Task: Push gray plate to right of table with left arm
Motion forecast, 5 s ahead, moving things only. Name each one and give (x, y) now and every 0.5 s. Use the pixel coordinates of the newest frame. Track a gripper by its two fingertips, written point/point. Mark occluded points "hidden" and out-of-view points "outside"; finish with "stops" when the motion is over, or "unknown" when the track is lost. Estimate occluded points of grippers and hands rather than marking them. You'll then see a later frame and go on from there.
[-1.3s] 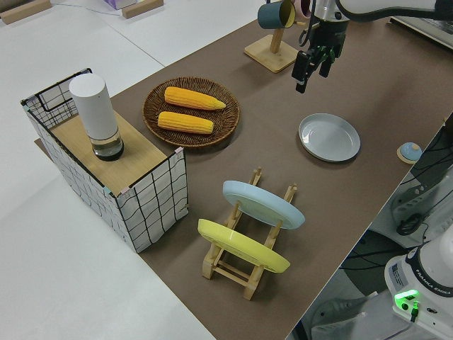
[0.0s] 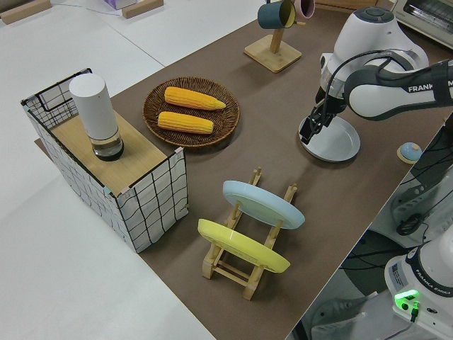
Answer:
gray plate: (329, 137) (329, 137) (329, 137) (329, 137) (332, 136) (337, 132) (345, 123) (356, 109) (364, 100) (372, 93) (377, 86)
robot's left gripper: (322, 127)/(304, 143) (323, 140)/(305, 155) (322, 145)/(305, 161) (315, 153)/(310, 158) (312, 154)/(311, 156) (321, 147)/(321, 147) (329, 138)/(329, 139) (340, 124)/(339, 124) (350, 115)/(350, 115) (359, 107)/(359, 107) (366, 98)/(366, 98)

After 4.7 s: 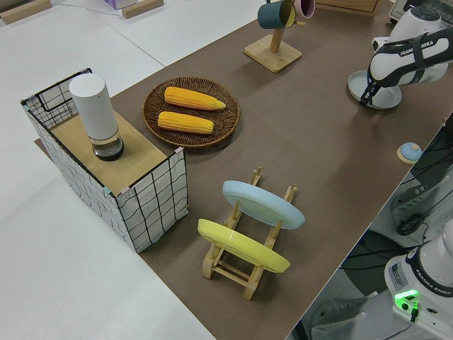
gray plate: (374, 90) (378, 84) (382, 77) stops
robot's left gripper: (362, 104)/(361, 104) (367, 96)/(367, 96) (369, 92)/(369, 92) (370, 91)/(368, 93) (374, 83)/(365, 98) (371, 84)/(362, 98) (363, 81)/(352, 94) (358, 75)/(345, 88) (350, 74)/(334, 87) (341, 75)/(323, 88) (338, 63)/(316, 78)

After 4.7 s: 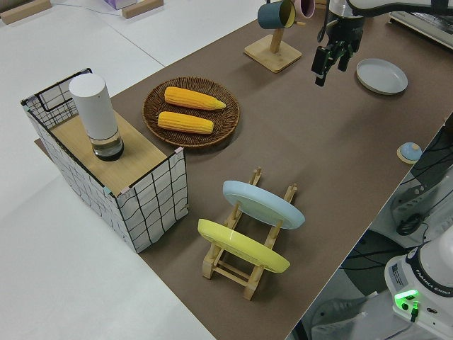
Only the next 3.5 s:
robot's left gripper: (339, 71)/(319, 85) (333, 64)/(309, 79) (326, 63)/(300, 80) (324, 58)/(298, 75) (321, 52)/(295, 68) (316, 50)/(293, 68) (314, 52)/(291, 69) (313, 53)/(290, 70)

